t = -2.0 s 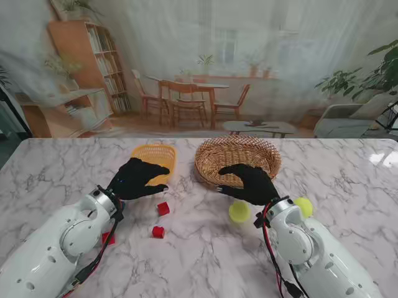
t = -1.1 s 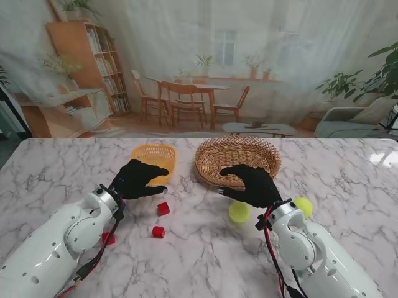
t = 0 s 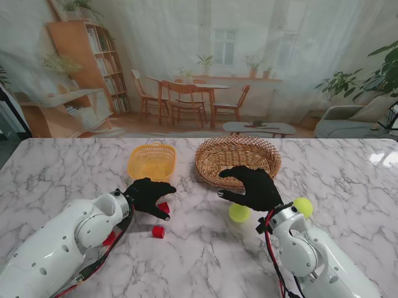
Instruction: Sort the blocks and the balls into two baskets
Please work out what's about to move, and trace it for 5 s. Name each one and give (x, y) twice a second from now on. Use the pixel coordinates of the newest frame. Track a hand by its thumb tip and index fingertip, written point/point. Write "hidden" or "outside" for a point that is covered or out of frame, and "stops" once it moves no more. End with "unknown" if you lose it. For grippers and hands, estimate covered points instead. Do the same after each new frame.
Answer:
red cube: (163, 209) (163, 209) (163, 209) (163, 208) (162, 207) (161, 206) (160, 199) (159, 178) (154, 164) (151, 169) (151, 171)
left black-gloved robot hand: (169, 219)/(176, 191) (170, 218)/(175, 194) (167, 218)/(171, 197) (164, 218)/(168, 199) (164, 214)/(169, 198) (161, 213)/(168, 197) (160, 207)/(166, 192) (161, 185)/(166, 170) (157, 168)/(161, 152) (156, 164)/(159, 147) (155, 165)/(158, 146)

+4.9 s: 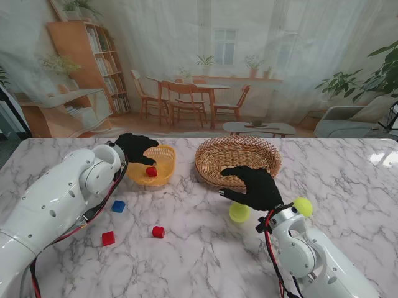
red cube: (159, 232) (159, 232) (159, 232) (159, 232) (159, 232) (159, 232) (159, 232) (157, 232) (155, 223) (152, 201) (149, 180)
left black-gloved robot hand: (155, 163)/(158, 144) (155, 172)/(157, 153) (156, 196)/(162, 173) (156, 218)/(164, 195) (156, 240)/(165, 216) (157, 243)/(167, 220) (157, 243)/(166, 224) (156, 239)/(164, 225) (154, 228)/(162, 216) (151, 205)/(159, 194) (149, 184)/(156, 173)

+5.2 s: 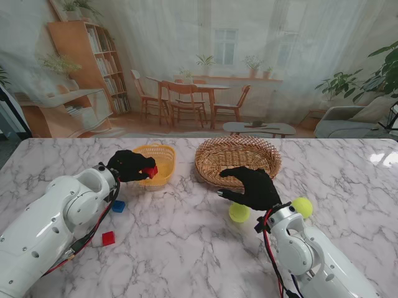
red cube: (148, 172) (150, 159) (157, 172) (158, 170) stops
left black-gloved robot hand: (148, 176)/(154, 165) (151, 163)/(155, 153) (154, 164)/(157, 152) (145, 172)/(149, 157) (137, 180)/(141, 162) (119, 193)/(124, 172) (118, 204)/(122, 184) (119, 211)/(123, 193) (120, 213)/(123, 196) stops

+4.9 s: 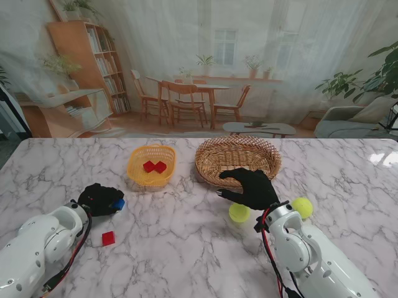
blue cube: (118, 204) (116, 206) (115, 194) (118, 173) (132, 163) (146, 157) (151, 161) (152, 171) stops
left black-gloved robot hand: (118, 211)/(123, 196) (116, 212)/(121, 197) (114, 200)/(119, 185) (116, 179)/(122, 165) (131, 169)/(137, 154) (145, 163)/(149, 150) (150, 164)/(153, 151) (147, 166)/(151, 152) (135, 178)/(140, 162) (116, 199)/(121, 181) (112, 215)/(116, 192)

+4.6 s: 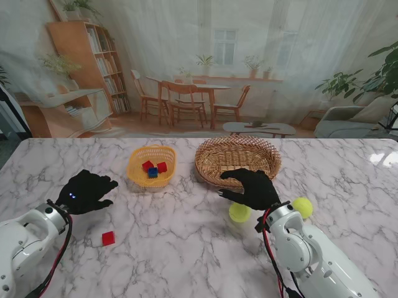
red cube: (108, 238) (108, 238) (108, 238) (108, 238) (108, 238) (108, 235) (108, 233) (107, 224) (114, 202) (132, 172) (141, 164)
left black-gloved robot hand: (113, 202)/(118, 184) (112, 219)/(116, 195) (110, 236)/(114, 205) (110, 243)/(113, 213) (110, 246)/(113, 220) (109, 245)/(112, 224) (108, 241)/(112, 222) (106, 232)/(111, 213) (113, 210)/(118, 192) (132, 180)/(135, 162) (141, 171)/(144, 155)

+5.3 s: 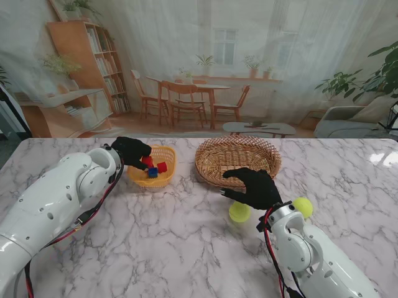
red cube: (147, 161) (145, 176) (145, 177) (145, 177) hidden hidden hidden hidden hidden hidden hidden
left black-gloved robot hand: (147, 168)/(150, 152) (149, 167)/(152, 147) (153, 159)/(155, 141) (167, 171)/(169, 153) (171, 185)/(172, 168) (170, 187)/(170, 170) stops
right black-gloved robot hand: (220, 191)/(223, 176) (220, 191)/(223, 176) (222, 191)/(225, 175) (225, 190)/(228, 173) (226, 190)/(230, 173) (238, 190)/(242, 172) (282, 204)/(288, 184) (291, 209)/(299, 185) (290, 211)/(299, 187) (287, 216)/(295, 195) (288, 216)/(295, 197)

